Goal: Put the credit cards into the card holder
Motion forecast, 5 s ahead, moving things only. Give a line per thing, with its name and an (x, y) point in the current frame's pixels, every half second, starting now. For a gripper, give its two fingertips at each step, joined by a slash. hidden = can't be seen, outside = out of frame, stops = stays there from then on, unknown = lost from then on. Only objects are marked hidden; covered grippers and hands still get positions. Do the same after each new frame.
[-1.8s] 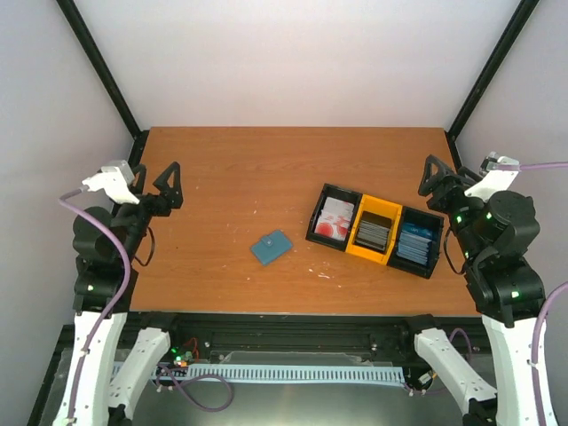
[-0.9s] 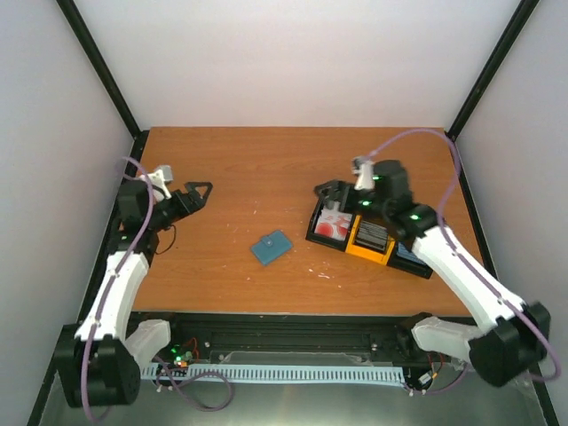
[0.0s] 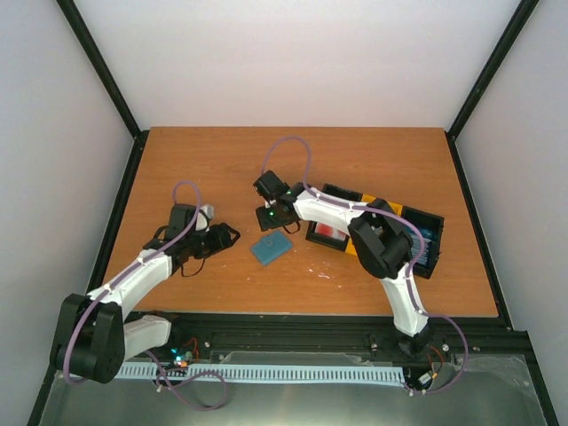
blue card holder: (272, 248) (267, 259) (264, 264) (264, 264) (263, 264) (263, 264) (261, 263) (260, 261) stops
robot's left gripper: (223, 242)/(238, 234) (222, 243)/(237, 236) (228, 262)/(241, 253) (239, 268)/(249, 259) (243, 266)/(252, 257) (247, 264)/(254, 256) (234, 257)/(248, 246) (235, 267)/(251, 256) stops
robot's right gripper: (261, 224)/(275, 220) (279, 248)/(287, 244) (276, 255)/(290, 249) (259, 263)/(272, 257) (263, 262)/(267, 260) (266, 257)/(266, 257) (264, 242)/(265, 242) (266, 246)/(266, 246) (263, 245)/(264, 245) stops

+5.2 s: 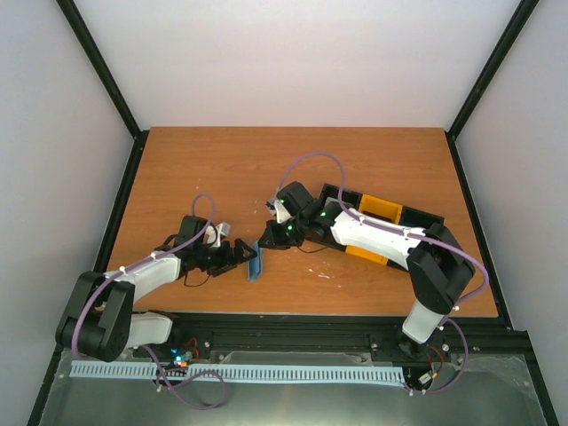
robot's left gripper: (236, 265)/(256, 255) (237, 265)/(255, 256) (234, 262)/(249, 254) (236, 268)/(246, 262) (232, 265)/(240, 261) (230, 268)/(240, 262) (222, 273)/(231, 267) (215, 269)/(226, 261) (213, 265)/(220, 258) (229, 259)/(236, 254) (235, 250)/(244, 245)
robot's right gripper: (260, 244)/(260, 244) (257, 243)/(257, 243) (262, 243)/(263, 243) (264, 245)/(264, 245) (265, 240)/(276, 239) (248, 256)/(253, 255) (238, 262)/(250, 257) (239, 265)/(261, 256) (241, 262)/(263, 252) (241, 246)/(262, 239) (263, 229)/(280, 224)

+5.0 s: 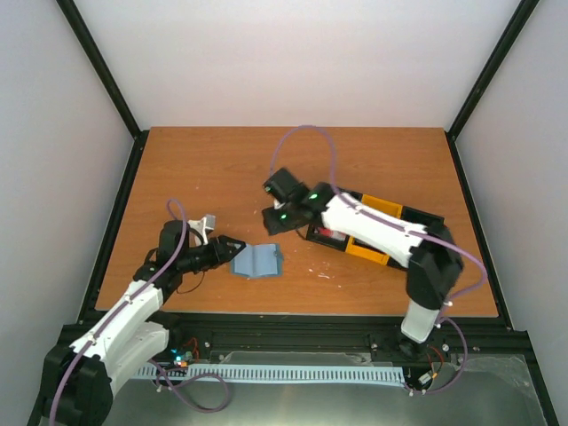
robot's left gripper: (236, 249)/(245, 244) (251, 222)/(258, 220) (253, 233)/(260, 231) (251, 239)/(258, 237) stops
robot's right gripper: (265, 226)/(282, 220) (316, 216)/(326, 208) (321, 225)/(332, 213) (323, 228)/(336, 212) (326, 233)/(336, 218) (326, 232)/(336, 218) (328, 234)/(337, 221) stops

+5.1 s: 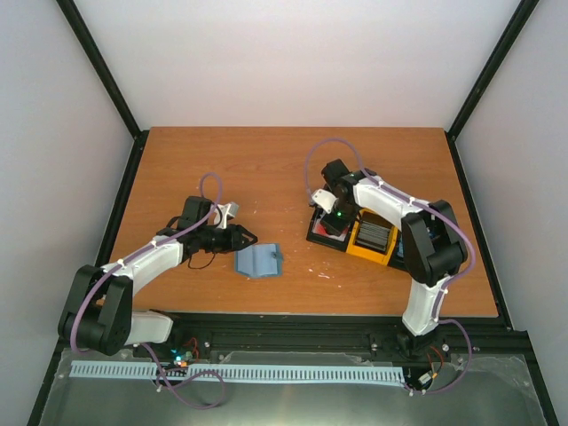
red and white credit card: (332, 226) (332, 226) (332, 226) (332, 226) (332, 226) (332, 225) (332, 224) (333, 221) (334, 214) (335, 212) (334, 206)
robot's left gripper: (249, 242)/(257, 240) (249, 242)/(257, 240) (249, 242)/(257, 240) (249, 243)/(257, 241) (249, 243)/(257, 241) (249, 243)/(257, 241) (249, 243)/(257, 241) (249, 235)/(257, 234) (262, 222)/(274, 223) (293, 213)/(304, 210) (316, 210)/(323, 206)
robot's right gripper: (329, 234)/(337, 223) (329, 231)/(338, 219) (327, 235)/(336, 224) (327, 232)/(336, 221) (327, 235)/(336, 225) (327, 234)/(335, 225) (329, 232)/(332, 229) (327, 232)/(328, 231) (332, 210)/(332, 210) (337, 214)/(337, 214) (337, 203)/(338, 203)

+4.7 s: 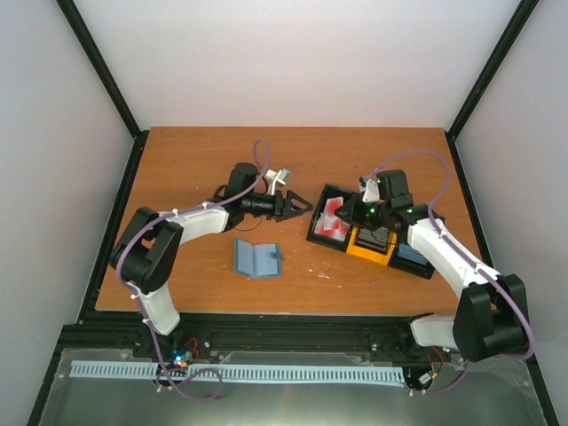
red and white credit card: (334, 213) (334, 201) (333, 201) (332, 198) (327, 191) stops
robot's left gripper: (304, 212)/(312, 208) (322, 209)/(326, 205) (327, 202)/(328, 201) (327, 192)/(327, 192) (322, 184)/(322, 184) stops
robot's right gripper: (336, 212)/(336, 212) (336, 199)/(337, 199) (334, 200)/(335, 201) (334, 207)/(338, 208) (339, 192)/(342, 192) (339, 187)/(341, 188) (340, 185)/(341, 185) (339, 185)/(340, 185) (338, 186)/(339, 186) (336, 186)/(337, 186) (330, 190)/(330, 190)

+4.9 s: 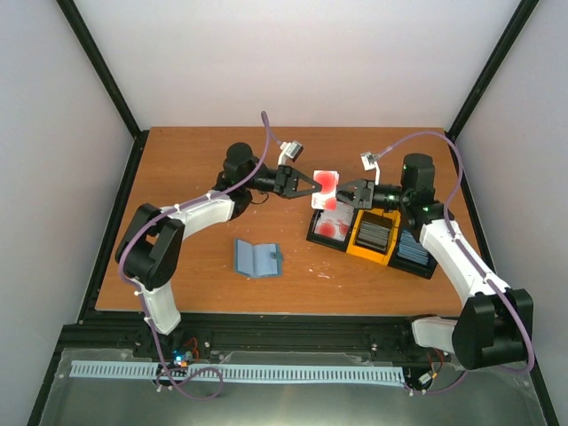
red and white credit card: (325, 190) (325, 192) (324, 195) (319, 199) (307, 198) (303, 199) (297, 193) (294, 185) (293, 199) (277, 237) (265, 255)
red and white credit card: (326, 190) (330, 188) (337, 185) (346, 187) (342, 205) (336, 218) (332, 224) (332, 224) (332, 224) hidden (332, 224)
robot's left gripper: (321, 189)/(321, 188) (323, 188)/(323, 186) (327, 187)/(328, 185) (322, 195)/(322, 194) (309, 188)/(309, 188) (304, 192)/(304, 192) (298, 187)/(298, 187) (295, 174)/(295, 174) (280, 184)/(290, 179) (244, 270)/(254, 266) (236, 276)/(244, 272)
robot's right gripper: (330, 191)/(331, 191) (330, 188)/(330, 189) (344, 184)/(344, 184) (355, 181)/(356, 181) (340, 209)/(340, 209) (331, 220)/(335, 220) (331, 189)/(344, 190) (296, 186)/(301, 188) (299, 190)/(299, 190) (279, 237)/(279, 237) (265, 255)/(265, 255)

